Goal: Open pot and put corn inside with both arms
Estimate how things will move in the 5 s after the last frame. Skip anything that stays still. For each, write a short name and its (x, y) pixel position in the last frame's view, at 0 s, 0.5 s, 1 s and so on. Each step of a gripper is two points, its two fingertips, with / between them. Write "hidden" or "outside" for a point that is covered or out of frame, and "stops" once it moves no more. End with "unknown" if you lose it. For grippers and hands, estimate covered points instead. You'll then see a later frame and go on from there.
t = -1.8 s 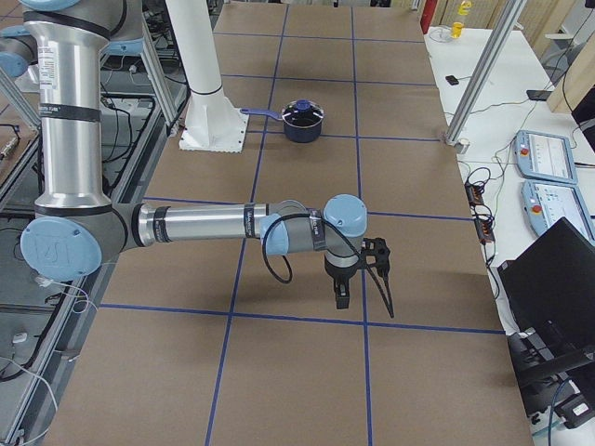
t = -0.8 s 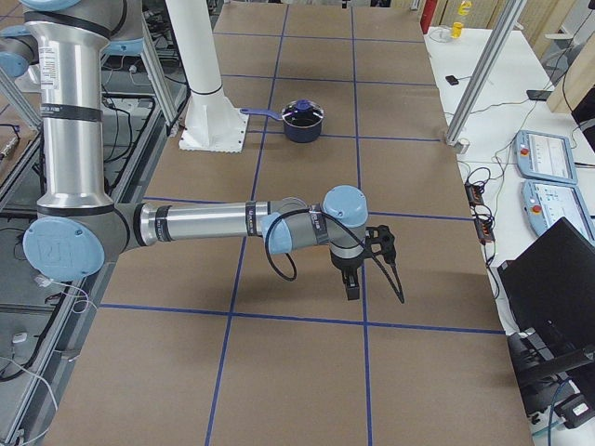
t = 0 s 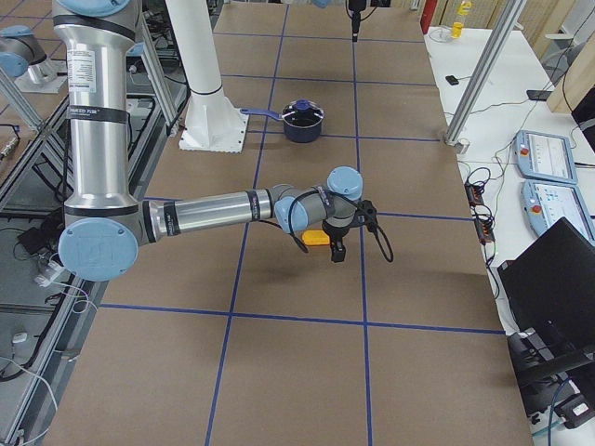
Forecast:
yellow corn cob: (323, 238) (323, 238) (323, 238) (323, 238) (322, 236) (325, 228) (331, 213) (338, 198) (338, 183) (335, 166) (330, 153)
robot's left gripper: (355, 34)/(354, 41) (351, 50)/(351, 60) (347, 55)/(347, 65) (347, 56)/(347, 65) (347, 55)/(347, 65) (347, 55)/(347, 64) (346, 55)/(346, 64) (330, 66)/(329, 77) (316, 80)/(313, 92) (308, 92)/(305, 105) (308, 98)/(305, 111)
robot's right gripper: (329, 233)/(335, 258) (323, 214)/(327, 238) (317, 219)/(322, 241) (316, 230)/(322, 251) (315, 229)/(320, 245) (315, 231)/(319, 242) (319, 228)/(322, 238) (331, 204)/(335, 213) (333, 172)/(336, 181) (329, 156)/(332, 166) (327, 152)/(329, 161)

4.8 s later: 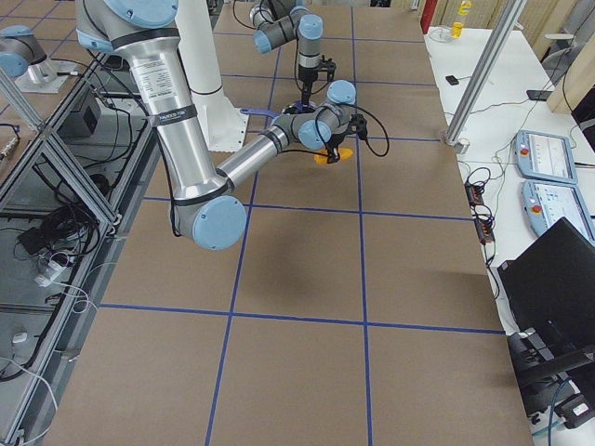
yellow corn cob: (333, 156) (326, 148) (318, 140) (308, 126) (296, 109) (297, 114) (302, 125) stops
glass lid with blue knob: (302, 111) hidden hidden hidden (336, 75) (337, 71) (338, 65) (340, 64) stops
robot's left gripper: (308, 97)/(305, 110) (307, 100)/(305, 111) (308, 97)/(306, 106) (322, 80)/(320, 88) (336, 64)/(334, 72) (340, 58)/(337, 65) (343, 52)/(339, 59) (347, 50)/(343, 57) (349, 53)/(345, 59) (348, 54)/(344, 60) (352, 50)/(346, 59)
robot's right gripper: (327, 153)/(330, 162) (326, 151)/(328, 161) (315, 143)/(318, 152) (302, 122)/(304, 130) (289, 104)/(291, 113) (286, 94)/(291, 112) (294, 92)/(299, 110) (303, 94)/(309, 112) (308, 97)/(314, 115) (309, 102)/(315, 120) (314, 106)/(320, 124)

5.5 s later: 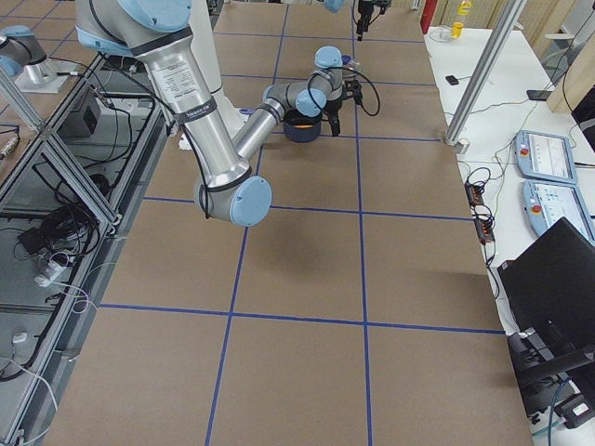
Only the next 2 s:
robot's left gripper: (365, 30)/(359, 39) (363, 13)/(357, 22) (352, 7)/(347, 14) (349, 2)/(345, 9) (349, 1)/(345, 9)
robot's right gripper: (331, 117)/(336, 136) (360, 130)/(364, 149) (376, 156)/(380, 176) (356, 214)/(361, 239) (329, 264)/(331, 295)

